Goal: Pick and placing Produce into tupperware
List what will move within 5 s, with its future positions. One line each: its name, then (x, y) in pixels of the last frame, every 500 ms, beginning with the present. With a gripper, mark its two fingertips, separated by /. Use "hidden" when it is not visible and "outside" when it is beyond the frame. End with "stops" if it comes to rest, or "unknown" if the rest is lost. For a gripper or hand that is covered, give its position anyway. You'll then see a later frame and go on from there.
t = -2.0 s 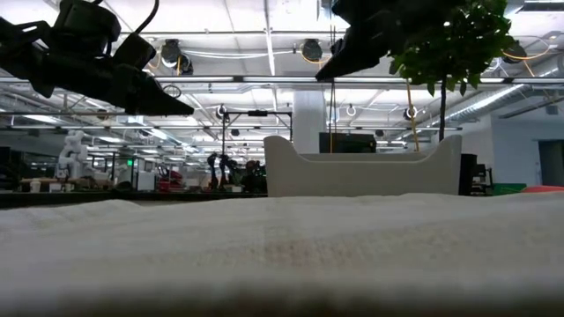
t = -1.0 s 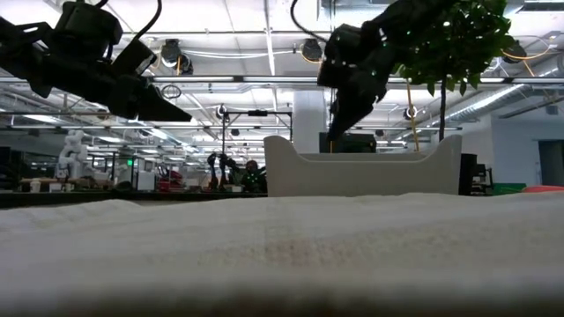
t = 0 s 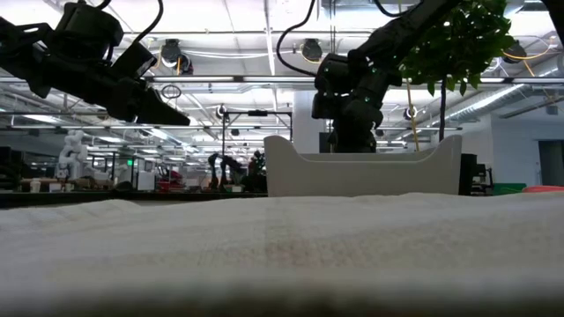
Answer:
yellow toy banana bunch: hidden hidden hidden hidden hidden hidden hidden hidden hidden (299, 125) (314, 106)
robot's right gripper: (329, 180)/(329, 180) (330, 178)/(328, 182) (332, 180)/(329, 185) (329, 184)/(326, 187) (331, 201)/(328, 202) (338, 212)/(335, 213) (332, 210)/(330, 210) (324, 197)/(322, 197) (311, 169)/(309, 170) (305, 136)/(300, 138) (324, 115)/(316, 119)

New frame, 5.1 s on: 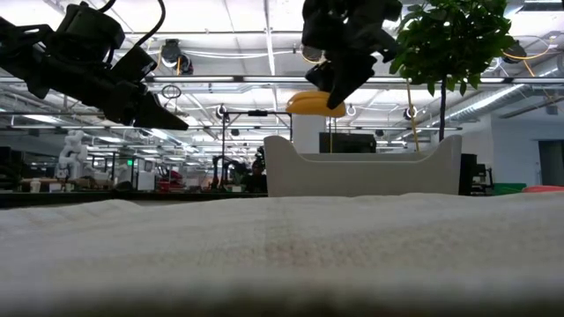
yellow toy banana bunch: (316, 104) (337, 101) (350, 118) (353, 116) (362, 127) (365, 147) (368, 155) (377, 155) (376, 157) (375, 164) (382, 170)
robot's right gripper: (328, 115)/(319, 119) (356, 114)/(342, 119) (369, 130)/(353, 135) (375, 131)/(357, 136) (387, 141)/(368, 145) (393, 164)/(371, 166) (388, 173)/(368, 172) (399, 173)/(376, 173) (397, 174)/(374, 173) (396, 185)/(373, 184) (401, 190)/(377, 189)

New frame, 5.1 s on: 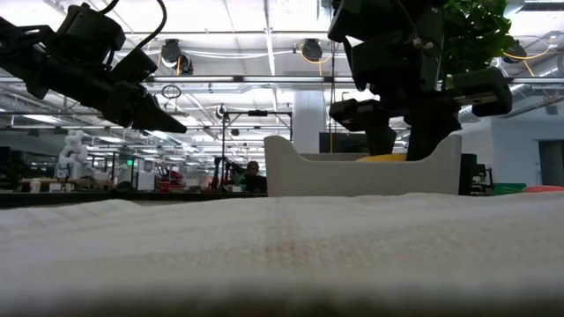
robot's right gripper: (401, 191)/(377, 189) (397, 194)/(373, 192) (400, 203)/(375, 200) (395, 202)/(369, 198) (394, 194)/(369, 191) (399, 195)/(374, 193) (397, 194)/(363, 192) (378, 175)/(357, 173) (368, 174)/(367, 174) (357, 139)/(357, 139) (357, 130)/(357, 130)

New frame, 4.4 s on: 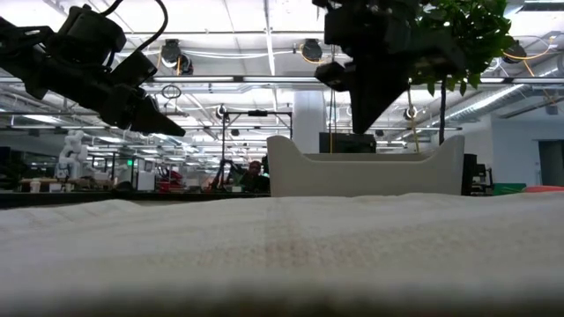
robot's left gripper: (186, 134)/(185, 134) (186, 134)/(185, 134) (186, 134)/(185, 134) (186, 134)/(185, 134) (186, 134)/(185, 134) (186, 134)/(185, 134) (187, 130)/(187, 130) (170, 105)/(169, 105) (145, 72)/(145, 71) (146, 81)/(145, 81) (147, 80)/(145, 79)
robot's right gripper: (357, 144)/(357, 144) (357, 132)/(357, 132) (349, 124)/(349, 124) (348, 103)/(348, 103) (368, 92)/(368, 92) (380, 90)/(380, 90) (400, 79)/(400, 79) (414, 83)/(414, 83) (416, 78)/(416, 78) (418, 75)/(418, 75) (438, 68)/(438, 68)

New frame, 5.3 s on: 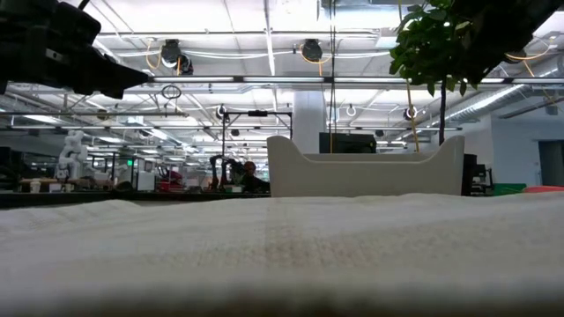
robot's right gripper: (453, 79)/(453, 79) (500, 74)/(500, 74) (516, 80)/(516, 80) (534, 88)/(534, 88) (540, 95)/(540, 95) (543, 103)/(543, 103) (536, 103)/(536, 103) (536, 101)/(535, 105) (534, 98)/(531, 110) (537, 123)/(533, 135) (547, 167)/(542, 178)

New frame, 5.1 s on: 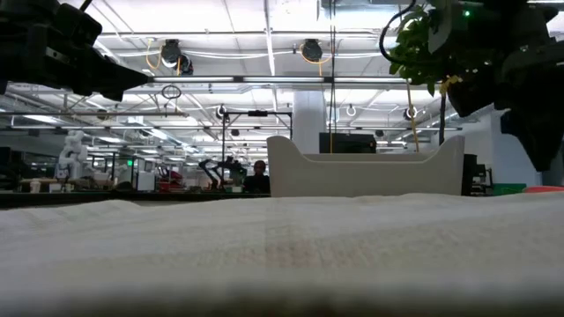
orange toy carrot: (541, 197) (541, 197) (546, 198) (546, 198) (540, 192) (527, 159) (511, 114) (493, 77) (489, 100) (434, 91) (390, 97)
robot's right gripper: (550, 172)/(546, 182) (551, 199)/(548, 208) outside/(562, 236) outside/(562, 237) (556, 221)/(548, 227) (541, 181)/(533, 189) (523, 133)/(516, 143) (501, 93)/(496, 105) (502, 115)/(494, 125) (444, 108)/(437, 118) (387, 111)/(381, 120)

